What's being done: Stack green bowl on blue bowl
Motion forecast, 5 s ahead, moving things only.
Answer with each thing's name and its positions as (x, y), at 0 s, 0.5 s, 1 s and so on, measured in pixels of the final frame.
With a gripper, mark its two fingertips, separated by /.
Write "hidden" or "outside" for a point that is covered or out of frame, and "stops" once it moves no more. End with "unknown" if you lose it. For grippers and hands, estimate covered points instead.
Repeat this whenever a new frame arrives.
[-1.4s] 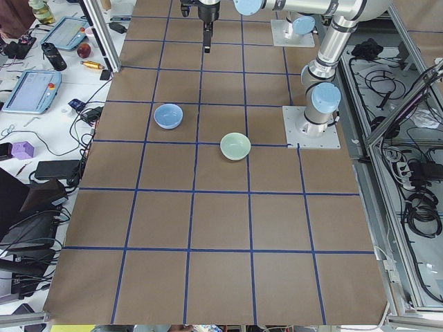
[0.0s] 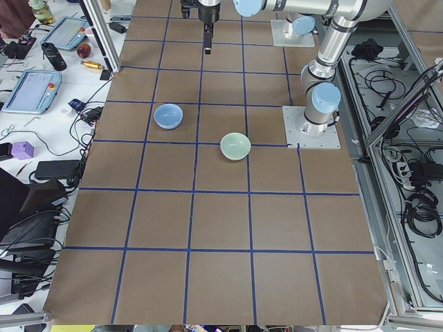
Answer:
green bowl: (235, 146) (235, 146) (235, 146) (235, 146) (235, 146) (235, 146) (235, 146) (229, 142) (215, 130) (200, 119) (188, 114)
robot's left gripper: (208, 54)/(208, 40) (207, 57)/(208, 42) (207, 93)/(209, 77) (214, 133)/(216, 116) (226, 158)/(228, 141) (232, 165)/(233, 148) (233, 165)/(235, 154) (234, 160)/(234, 159) (224, 154)/(224, 153) (201, 135)/(201, 134) (181, 120)/(181, 119)

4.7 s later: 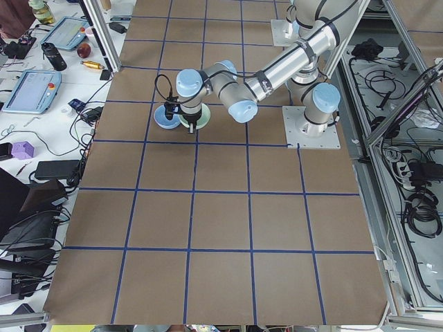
green bowl: (195, 116) (184, 113) (173, 110) (166, 109) (166, 111) (167, 113) stops
robot's left gripper: (193, 129)/(193, 129) (176, 117)/(176, 117) (167, 119)/(167, 118) (166, 123)/(166, 122) (167, 124)/(167, 123) (167, 125)/(167, 124) (167, 127)/(167, 121) (168, 114)/(170, 100) (183, 83)/(185, 68) (198, 56)/(199, 42) (208, 52)/(209, 39)

